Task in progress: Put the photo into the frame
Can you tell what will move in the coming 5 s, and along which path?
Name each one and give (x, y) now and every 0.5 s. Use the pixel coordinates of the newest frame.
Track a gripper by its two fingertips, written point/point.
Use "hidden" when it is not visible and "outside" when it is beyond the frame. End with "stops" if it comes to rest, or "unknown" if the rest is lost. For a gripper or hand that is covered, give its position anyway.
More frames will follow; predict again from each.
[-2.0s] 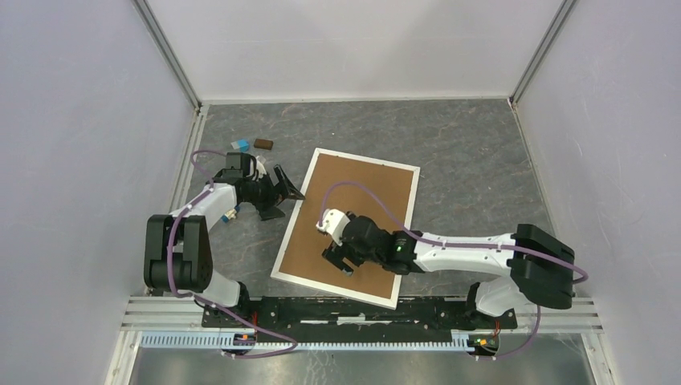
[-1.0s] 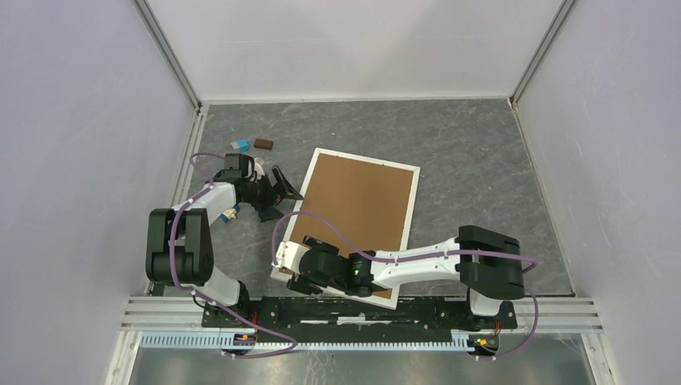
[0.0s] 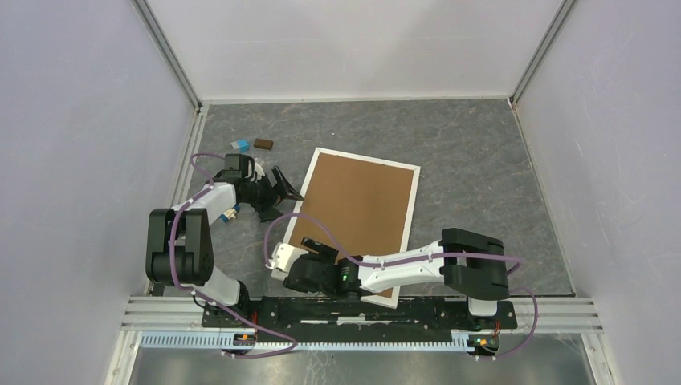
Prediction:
white picture frame: (351, 224) (355, 217) (355, 217) (355, 217) (355, 217) (355, 217) (359, 213) (365, 203) (374, 203) (384, 207) (376, 210)
brown backing board: (351, 223) (355, 217) (355, 217) (355, 217) (355, 217) (355, 217) (359, 213) (365, 203) (374, 203) (384, 207) (376, 210)
robot's left gripper: (284, 214)/(302, 199) (284, 215)/(301, 199) (274, 218)/(293, 203) (295, 247)/(315, 233) (298, 264)/(316, 246) (299, 280)/(319, 261) (307, 274)/(327, 256) (297, 236)/(316, 217) (307, 244)/(325, 228) (314, 236)/(332, 220) (292, 218)/(314, 203)
robot's right gripper: (307, 272)/(318, 247) (314, 256)/(328, 234) (331, 255)/(350, 233) (348, 270)/(363, 253) (356, 253)/(377, 234) (383, 150)/(409, 144) (384, 152)/(404, 152) (405, 184)/(425, 187) (413, 141)/(435, 142) (429, 169)/(451, 172) (428, 217)/(451, 219)

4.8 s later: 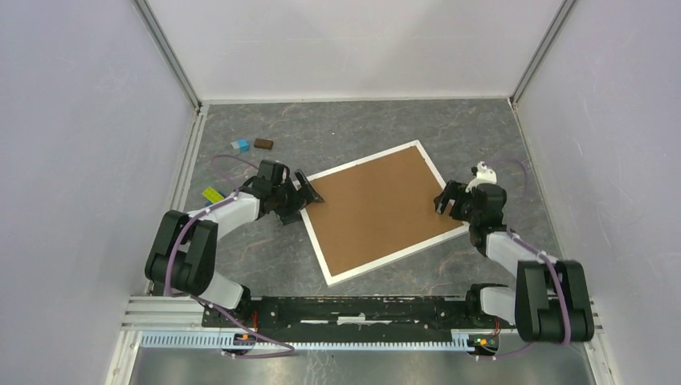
white picture frame: (378, 210) (373, 210) (370, 209) (376, 205) (382, 200) (384, 199) (385, 198) (383, 200) (381, 203) (366, 200) (356, 198)
brown backing board: (378, 210) (373, 210) (370, 209) (376, 205) (382, 200) (384, 199) (385, 198) (383, 200) (381, 203) (366, 200) (356, 198)
robot's left gripper: (303, 217)/(323, 201) (290, 229)/(311, 215) (302, 233)/(323, 219) (308, 229)/(328, 215) (319, 213)/(336, 199) (320, 205)/(336, 191) (323, 210)/(341, 196) (323, 212)/(346, 201) (323, 221)/(348, 211) (356, 206)/(377, 199) (289, 207)/(311, 195)
robot's right gripper: (434, 199)/(458, 203) (426, 217)/(449, 218) (426, 218)/(449, 218) (427, 218)/(450, 217) (434, 213)/(458, 214) (434, 213)/(458, 214) (436, 213)/(460, 215) (436, 212)/(460, 214) (433, 213)/(458, 215) (414, 223)/(436, 221) (421, 223)/(446, 222)

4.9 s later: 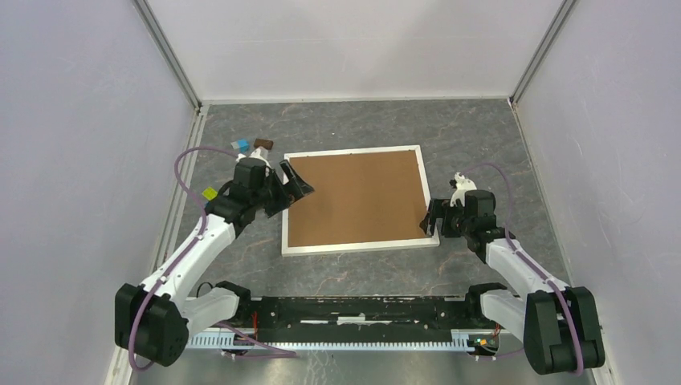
white picture frame: (356, 198) (356, 198) (356, 198) (362, 196) (369, 193) (374, 192) (376, 194) (362, 195) (343, 195) stops
brown backing board: (356, 198) (356, 198) (356, 198) (362, 194) (369, 188) (374, 187) (376, 191) (362, 194) (343, 195) stops
robot's left gripper: (291, 203)/(313, 190) (285, 215)/(310, 203) (287, 216)/(311, 205) (295, 211)/(317, 198) (307, 193)/(328, 182) (309, 191)/(330, 179) (313, 206)/(337, 195) (312, 214)/(337, 204) (332, 209)/(360, 211) (281, 193)/(307, 183) (274, 214)/(299, 202)
robot's right gripper: (421, 224)/(445, 223) (419, 224)/(443, 223) (414, 219)/(435, 220) (414, 216)/(434, 217) (423, 211)/(445, 213) (424, 211)/(446, 213) (426, 209)/(449, 211) (424, 208)/(446, 209) (404, 218)/(424, 218) (408, 219)/(428, 219) (409, 221)/(430, 220)

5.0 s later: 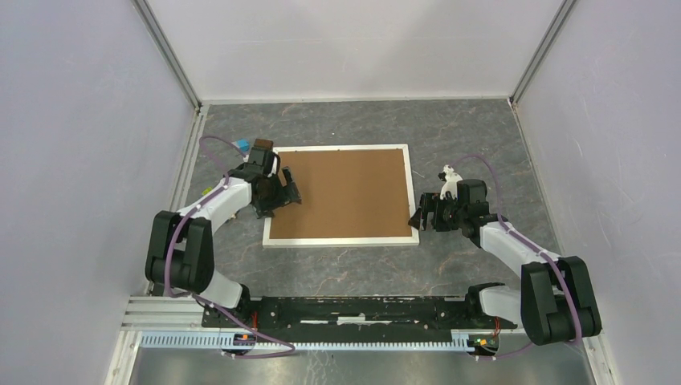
robot's left gripper: (275, 214)/(300, 202) (286, 222)/(310, 213) (263, 192)/(286, 183) (261, 198)/(278, 194) (265, 200)/(277, 198) (266, 200)/(276, 198) (269, 200)/(275, 198) (270, 200)/(275, 199) (271, 200)/(276, 198) stops
robot's right gripper: (409, 221)/(430, 220) (414, 219)/(435, 219) (414, 205)/(426, 205) (415, 204)/(422, 204) (415, 203)/(419, 203) (412, 204)/(415, 204) (410, 204)/(413, 204) (409, 205)/(413, 205) (408, 209)/(412, 208) (399, 194)/(417, 190) (416, 178)/(423, 179)

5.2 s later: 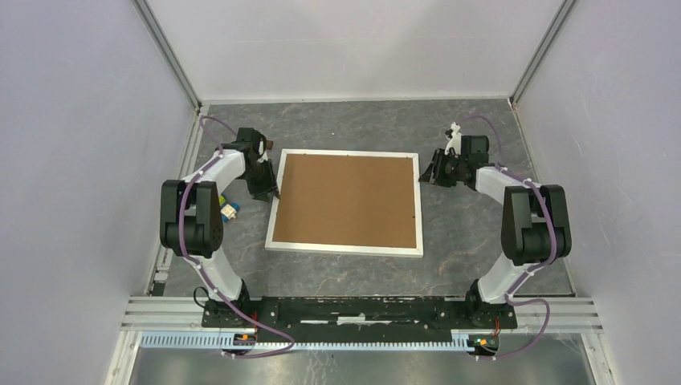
white picture frame: (347, 202) (347, 202) (347, 202) (346, 201) (344, 197) (344, 196) (344, 196) (344, 196) (348, 203) (351, 210) (353, 215)
brown backing board: (347, 201) (347, 201) (347, 201) (346, 200) (344, 196) (344, 195) (344, 195) (344, 195) (348, 202) (351, 209) (353, 215)
robot's left gripper: (270, 200)/(279, 197) (271, 201)/(279, 198) (271, 201)/(279, 198) (273, 202)/(280, 200) (271, 203)/(278, 200) (271, 203)/(278, 200) (270, 203)/(281, 200) (300, 211)/(322, 208) (328, 259)/(348, 252) (324, 265)/(339, 252) (311, 260)/(323, 248)
robot's right gripper: (420, 179)/(425, 180) (418, 172)/(422, 173) (416, 172)/(420, 172) (414, 170)/(417, 171) (406, 162)/(411, 162) (403, 163)/(406, 161) (396, 171)/(403, 168) (410, 172)/(422, 171) (409, 182)/(417, 182) (420, 216)/(424, 216) (427, 200)/(442, 201)

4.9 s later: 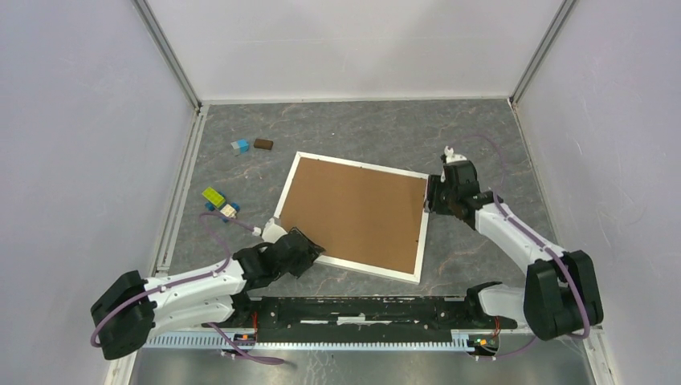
robot's left gripper: (311, 260)/(323, 248) (309, 255)/(320, 245) (306, 254)/(316, 243) (306, 254)/(315, 244) (306, 254)/(315, 244) (306, 253)/(315, 243) (304, 251)/(314, 242) (299, 255)/(314, 241) (302, 264)/(316, 250) (310, 259)/(323, 244) (313, 253)/(318, 246)
robot's right gripper: (426, 205)/(441, 206) (431, 197)/(440, 198) (426, 192)/(433, 193) (425, 194)/(431, 195) (425, 194)/(431, 195) (424, 190)/(431, 192) (417, 178)/(424, 179) (421, 196)/(426, 196) (421, 211)/(436, 211) (430, 198)/(445, 199) (434, 188)/(448, 190)

